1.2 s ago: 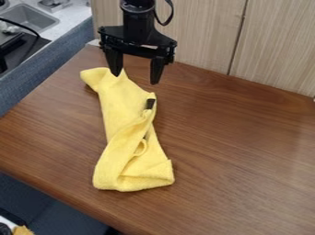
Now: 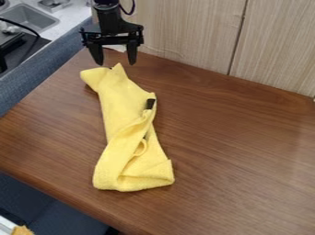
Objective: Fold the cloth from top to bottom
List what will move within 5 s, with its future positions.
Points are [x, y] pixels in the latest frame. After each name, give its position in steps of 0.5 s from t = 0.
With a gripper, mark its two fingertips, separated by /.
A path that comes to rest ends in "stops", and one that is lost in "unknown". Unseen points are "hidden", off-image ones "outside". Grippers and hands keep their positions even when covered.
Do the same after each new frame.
yellow cloth: [130, 133] [130, 133] [130, 133] [130, 133] [131, 128] [134, 118] [144, 119] [141, 136] [139, 146] [140, 148] [140, 150]
black robot gripper: [100, 65]/[132, 65] [101, 69]/[130, 69] [102, 73]/[128, 74] [105, 73]/[122, 74] [111, 64]/[119, 65] [120, 46]/[129, 46] [146, 46]/[156, 47] [143, 83]/[154, 85] [137, 123]/[148, 125] [138, 134]/[153, 137] [138, 140]/[157, 144]

